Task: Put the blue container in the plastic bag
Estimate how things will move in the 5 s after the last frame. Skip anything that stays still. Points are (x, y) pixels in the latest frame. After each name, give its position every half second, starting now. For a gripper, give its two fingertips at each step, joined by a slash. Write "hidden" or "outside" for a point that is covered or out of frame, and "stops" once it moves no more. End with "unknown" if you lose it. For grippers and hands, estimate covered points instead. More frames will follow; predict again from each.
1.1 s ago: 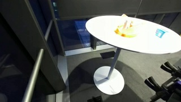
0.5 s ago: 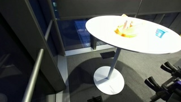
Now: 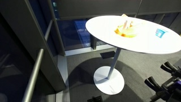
gripper: outside outside outside outside outside outside outside (178, 4)/(163, 3) (170, 16)/(156, 17) (170, 23)/(157, 24) (171, 28)/(158, 29)

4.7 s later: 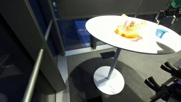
blue container: (161, 33) (161, 33) (161, 33) (158, 30) (152, 20) (147, 17) (143, 17) (138, 17) (137, 19) (135, 22) (132, 26)
gripper: (171, 24)/(158, 25) (170, 29)/(157, 30) (166, 33)/(156, 34) (160, 30)/(155, 31) (153, 20)/(148, 20) (146, 14)/(141, 14) (140, 14)/(135, 13) (139, 17)/(134, 16) (139, 21)/(133, 19) (142, 22)/(132, 19) (149, 20)/(136, 18)

